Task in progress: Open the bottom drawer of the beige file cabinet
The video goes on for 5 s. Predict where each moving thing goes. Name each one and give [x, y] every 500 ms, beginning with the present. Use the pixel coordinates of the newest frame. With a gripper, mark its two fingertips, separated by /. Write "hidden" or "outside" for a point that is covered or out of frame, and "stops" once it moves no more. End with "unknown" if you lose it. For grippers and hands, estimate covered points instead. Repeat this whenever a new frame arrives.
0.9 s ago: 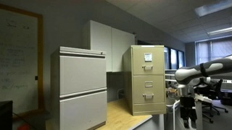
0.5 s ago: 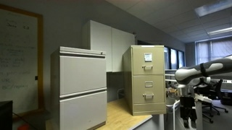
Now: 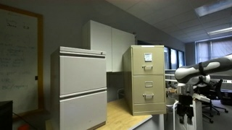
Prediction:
gripper: [190, 124]/[183, 123] [173, 105]/[165, 103] [162, 95]/[156, 91] [158, 92]/[153, 87] [156, 94]/[151, 89] [155, 98]/[150, 92] [156, 102]/[150, 95] [155, 98]/[151, 94] [154, 95]/[153, 95] [156, 95]/[153, 93] [154, 99]/[147, 94]

